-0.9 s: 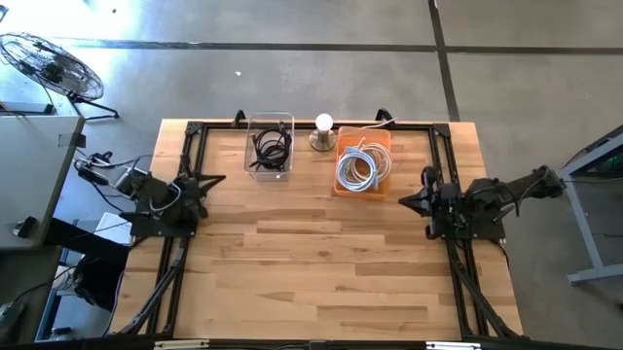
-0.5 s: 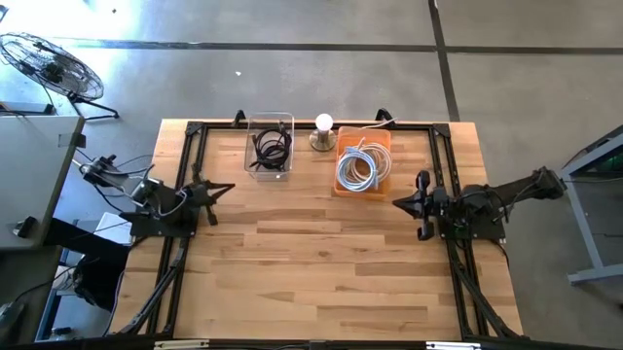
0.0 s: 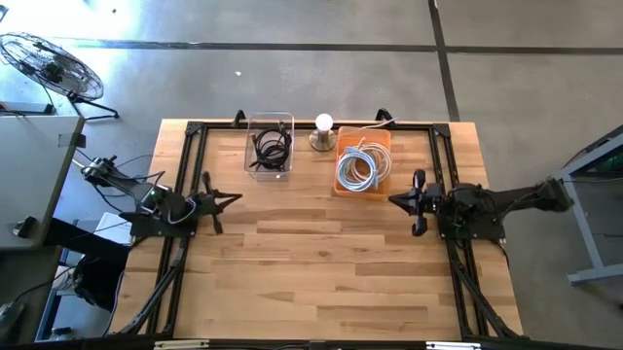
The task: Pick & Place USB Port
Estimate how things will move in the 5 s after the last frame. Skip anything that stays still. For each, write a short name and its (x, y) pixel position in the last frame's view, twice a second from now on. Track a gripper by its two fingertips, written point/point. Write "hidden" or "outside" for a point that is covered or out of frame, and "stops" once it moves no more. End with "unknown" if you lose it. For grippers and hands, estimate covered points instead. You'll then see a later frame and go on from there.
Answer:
robot's left gripper: (242, 196)/(242, 196) (244, 204)/(244, 204) (245, 216)/(245, 216) (248, 216)/(248, 216) (246, 219)/(246, 219) (250, 202)/(250, 202) stops
robot's right gripper: (388, 199)/(388, 199) (388, 195)/(388, 195) (388, 190)/(388, 190) (390, 182)/(390, 182) stops

